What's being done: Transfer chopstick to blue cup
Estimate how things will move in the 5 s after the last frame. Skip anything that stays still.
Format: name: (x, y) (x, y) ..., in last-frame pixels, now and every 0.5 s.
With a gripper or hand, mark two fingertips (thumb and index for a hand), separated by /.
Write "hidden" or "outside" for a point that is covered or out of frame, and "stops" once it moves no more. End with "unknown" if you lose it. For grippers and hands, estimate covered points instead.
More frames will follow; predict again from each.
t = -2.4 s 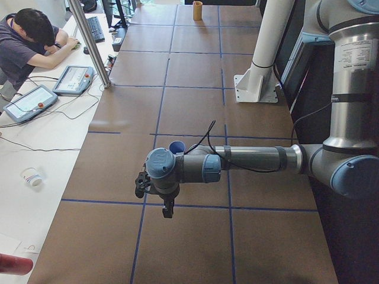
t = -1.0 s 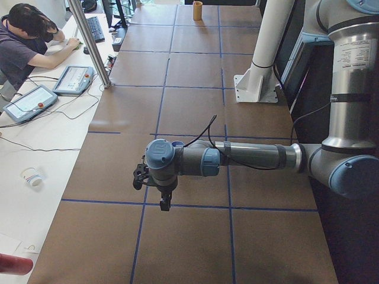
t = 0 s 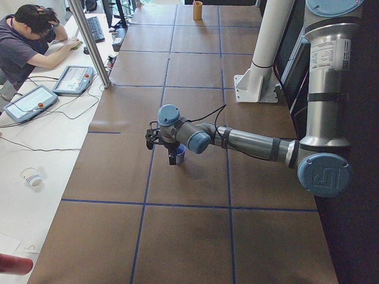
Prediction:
blue cup: (177, 153) (177, 153) (177, 153) (177, 149) (176, 142) (173, 109) (176, 91) (182, 81) (184, 79) (185, 81) (185, 82)
hand on the left: (76, 40)/(82, 42) (63, 35)/(66, 34) (50, 30)/(50, 25) (43, 26)/(44, 20) (38, 24)/(40, 18) (33, 28)/(31, 22) (30, 26)/(26, 20) (28, 22)/(22, 14) (31, 21)/(29, 13) (37, 22)/(39, 14) (42, 22)/(47, 15)
hand on the right: (50, 22)/(43, 13) (50, 20)/(43, 12) (49, 18)/(43, 10) (49, 17)/(42, 9) (48, 16)/(40, 8) (45, 17)/(38, 10) (44, 21)/(38, 15) (44, 26)/(40, 21) (46, 25)/(42, 21) (48, 23)/(44, 19) (49, 21)/(45, 16)
robot's left gripper: (174, 163)/(173, 146) (176, 164)/(177, 148) (178, 165)/(178, 151) (177, 161)/(177, 154) (177, 149)/(177, 148) (172, 114)/(172, 113) (184, 83)/(183, 82) (186, 81)/(186, 80) stops

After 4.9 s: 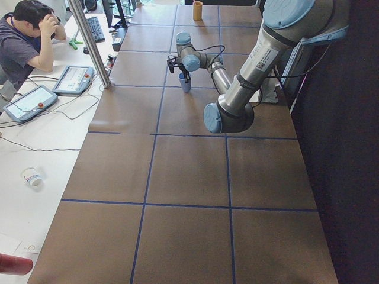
hand on the right: (50, 21)/(46, 17) (47, 19)/(43, 13) (45, 17)/(39, 10) stops
robot's left gripper: (187, 83)/(187, 82) (188, 85)/(185, 77) (186, 77)/(182, 67) (178, 73)/(175, 62) (175, 72)/(171, 61) (176, 71)/(172, 59) (176, 71)/(173, 59) (177, 71)/(173, 59) stops
robot's right gripper: outside outside outside (197, 2)/outside (197, 1)/outside (196, 1)/outside (194, 0)/outside outside outside outside outside

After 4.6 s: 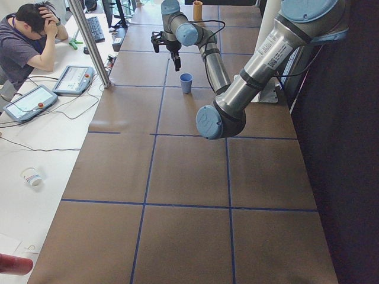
pink chopstick: hidden hidden hidden (181, 7) (180, 26) (179, 48) (178, 67) (179, 70) (180, 73) stops
hand on the left: (45, 23)/(46, 18) (45, 23)/(46, 18) (45, 23)/(46, 17) (45, 23)/(46, 17) (36, 25)/(36, 20) (26, 27)/(25, 23) (17, 29)/(16, 25) (18, 28)/(16, 24) stops
hand on the right: (44, 16)/(39, 9) (44, 16)/(39, 9) (44, 15)/(39, 8) (44, 14)/(38, 7) (41, 17)/(36, 11) (38, 21)/(33, 15) (35, 24)/(31, 19) stops
robot's left gripper: (178, 71)/(174, 60) (177, 76)/(174, 64) (169, 96)/(170, 82) (161, 116)/(166, 102) (150, 133)/(158, 119) (147, 144)/(156, 129) (149, 149)/(158, 133) (151, 153)/(159, 137) (149, 161)/(157, 144) (148, 176)/(156, 157) (149, 186)/(156, 166)
robot's right gripper: outside outside outside outside (176, 18)/(176, 17) (169, 45)/(169, 44) (172, 57)/(172, 56) (176, 60)/(176, 59) (180, 60)/(181, 55) (177, 42)/(178, 35) (180, 24)/(179, 18)

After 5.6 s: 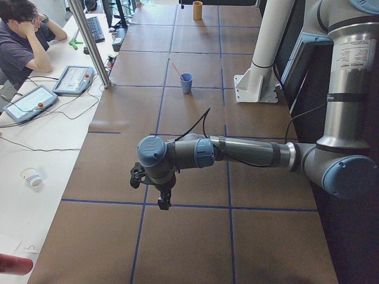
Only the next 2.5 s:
robot's left gripper: (169, 205)/(173, 183) (170, 219)/(174, 197) (168, 218)/(171, 195) stops
robot's right gripper: (183, 9)/(181, 4) (186, 6)/(185, 1) (189, 4)/outside (191, 0)/outside stops

